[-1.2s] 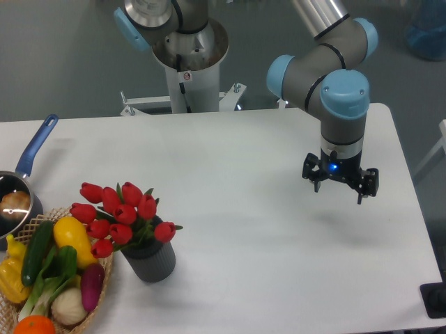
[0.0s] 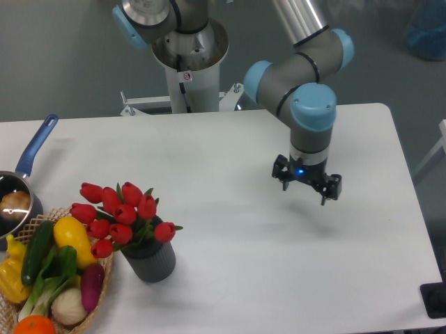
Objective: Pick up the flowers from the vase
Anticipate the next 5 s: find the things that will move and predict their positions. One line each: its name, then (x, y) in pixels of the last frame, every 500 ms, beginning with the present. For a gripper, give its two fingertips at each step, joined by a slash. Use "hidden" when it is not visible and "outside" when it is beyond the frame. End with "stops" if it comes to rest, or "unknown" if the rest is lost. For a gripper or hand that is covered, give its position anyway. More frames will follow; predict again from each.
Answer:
red tulip bouquet: (123, 219) (123, 219) (123, 219) (123, 219) (123, 219) (121, 220) (118, 217) (114, 210) (107, 194) (101, 164) (115, 135)
gripper: (322, 201)/(287, 188) (287, 213)/(252, 196) (246, 221)/(211, 200) (194, 220)/(160, 195) (170, 229)/(137, 200) (151, 234)/(121, 200) (135, 220)/(135, 220) (132, 211)/(132, 211) (127, 200)/(127, 200) (121, 172)/(121, 172) (113, 138)/(113, 138)

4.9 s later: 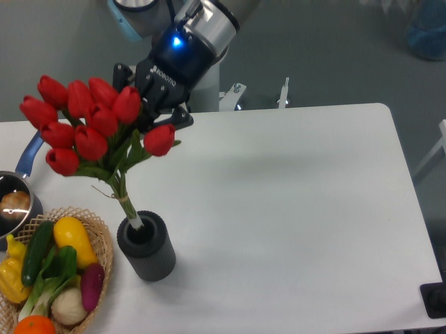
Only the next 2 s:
red tulip bouquet: (98, 136) (175, 133) (272, 139) (307, 162) (341, 185)
dark gray ribbed vase: (147, 247) (147, 247) (147, 247) (160, 246) (172, 246)
gripper: (116, 145)/(116, 145) (156, 138)/(156, 138) (273, 141)/(273, 141) (327, 171)/(327, 171) (345, 175)/(345, 175)

